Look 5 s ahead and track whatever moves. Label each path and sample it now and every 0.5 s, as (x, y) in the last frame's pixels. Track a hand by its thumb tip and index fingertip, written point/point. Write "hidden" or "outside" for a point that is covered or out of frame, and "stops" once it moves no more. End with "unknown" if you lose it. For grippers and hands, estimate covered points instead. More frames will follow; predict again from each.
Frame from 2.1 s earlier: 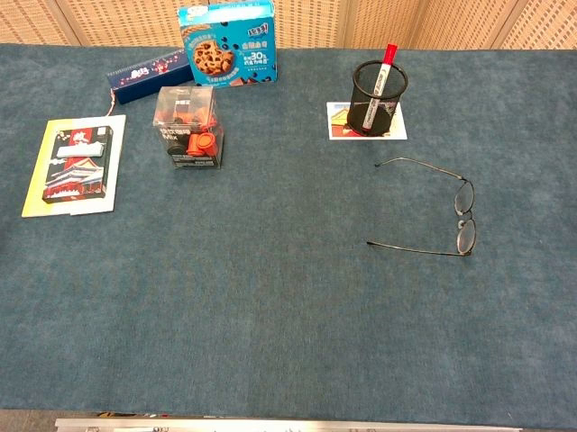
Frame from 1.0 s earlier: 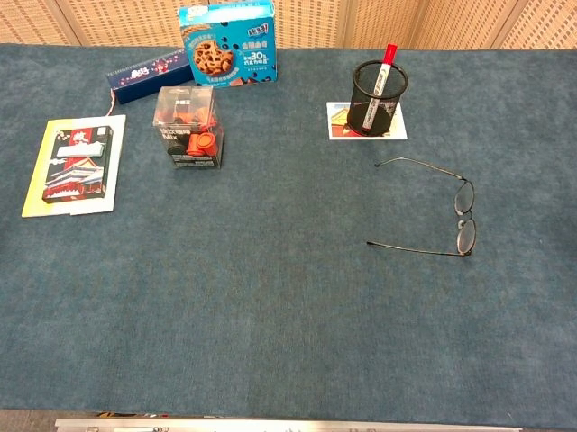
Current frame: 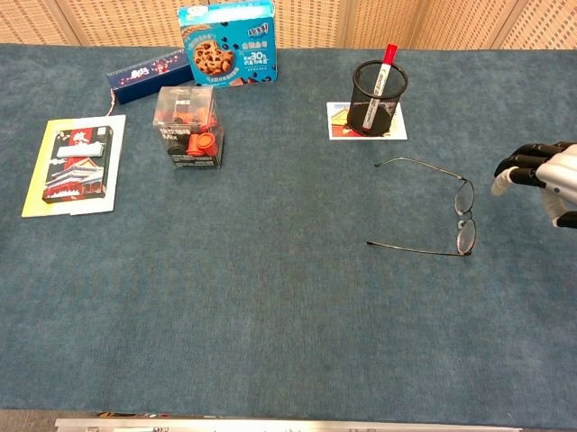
thin-framed eyeglasses: (436, 210) (436, 210) (436, 210) (436, 210) (438, 208) (458, 207) (497, 209) (486, 206) stops
five-fingered robot hand: (549, 193)/(496, 192) (528, 209)/(481, 210) (508, 212)/(463, 214) (501, 214)/(458, 217) (510, 216)/(467, 219) (526, 224)/(483, 226) (543, 229)/(497, 231) (543, 225)/(493, 226) (541, 208)/(482, 209) (543, 197)/(479, 196) (533, 204)/(462, 206)

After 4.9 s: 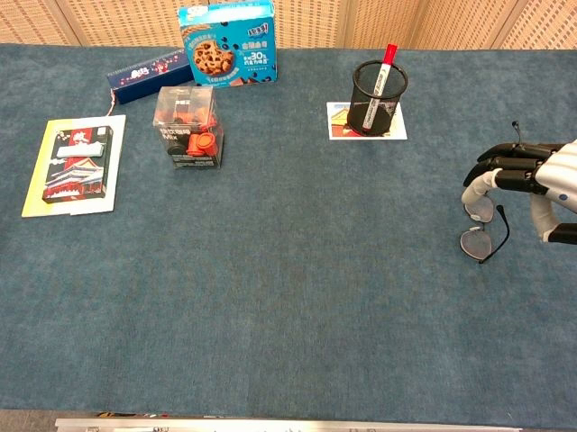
thin-framed eyeglasses: (488, 206) (488, 206) (488, 206) (488, 206) (489, 205) (497, 200) (502, 198) (507, 199) (514, 202) (514, 202) (509, 201)
five-fingered robot hand: (537, 200)/(466, 201) (515, 220)/(444, 229) (520, 241)/(450, 255) (528, 244)/(460, 259) (536, 239)/(470, 252) (546, 233)/(482, 246) (556, 227)/(493, 239) (563, 220)/(501, 231) (566, 215)/(508, 227) (555, 213)/(499, 225) (547, 213)/(491, 226)

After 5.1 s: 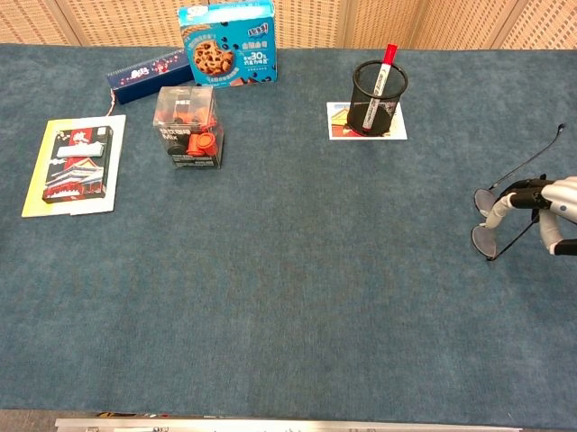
thin-framed eyeglasses: (508, 201) (504, 200) (500, 199) (493, 199) (491, 199) (491, 199) (491, 199) (493, 199) (498, 199) (505, 201) (499, 200)
five-fingered robot hand: (545, 213)/(490, 226) (551, 215)/(484, 213) (549, 217)/(474, 198) (539, 218)/(464, 198) (528, 217)/(453, 202) (520, 214)/(444, 207) (520, 215)/(447, 210) (528, 207)/(455, 201) (534, 201)/(461, 194) (537, 198)/(465, 191) (524, 196)/(453, 189)

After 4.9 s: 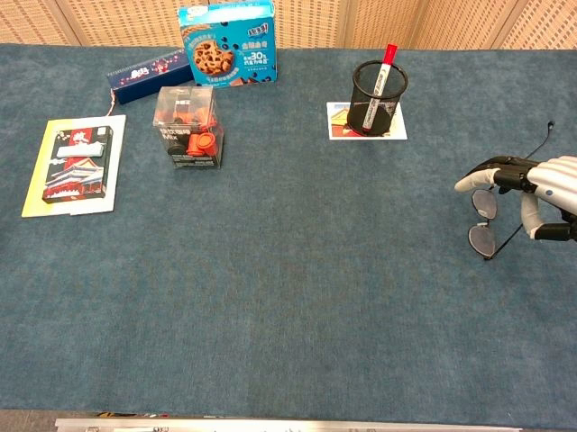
five-fingered robot hand: (528, 195)/(457, 188) (508, 198)/(436, 192) (472, 197)/(424, 167) (476, 196)/(428, 148) (500, 175)/(448, 131) (518, 160)/(469, 116) (516, 167)/(469, 123) (510, 178)/(463, 136) (507, 182)/(461, 142) (513, 188)/(466, 151) (516, 196)/(470, 159)

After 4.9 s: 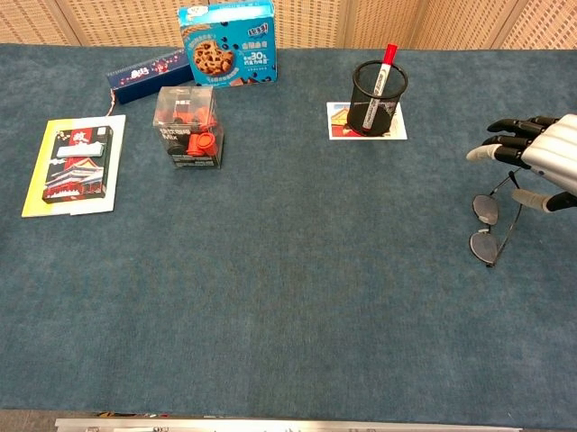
five-fingered robot hand: (515, 194)/(469, 158) (518, 201)/(473, 163) (521, 206)/(477, 169) (516, 207)/(472, 170) (504, 197)/(463, 156) (483, 176)/(441, 133) (495, 128)/(453, 77) (551, 102)/(510, 50) (553, 114)/(519, 57) (546, 131)/(518, 63) (538, 133)/(515, 64)

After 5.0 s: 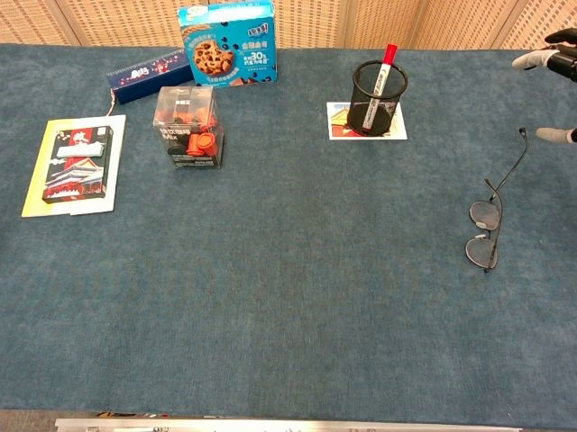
thin-framed eyeglasses: (492, 210) (491, 211) (490, 218) (490, 225) stops
five-fingered robot hand: (538, 133)/(515, 64) (521, 139)/(495, 72) (512, 156)/(486, 89) (514, 175)/(484, 108) (523, 193)/(491, 127) (520, 211)/(486, 149) (522, 212)/(488, 149) (530, 201)/(494, 133) (514, 187)/(481, 122) (506, 198)/(474, 136) (496, 205)/(464, 144)

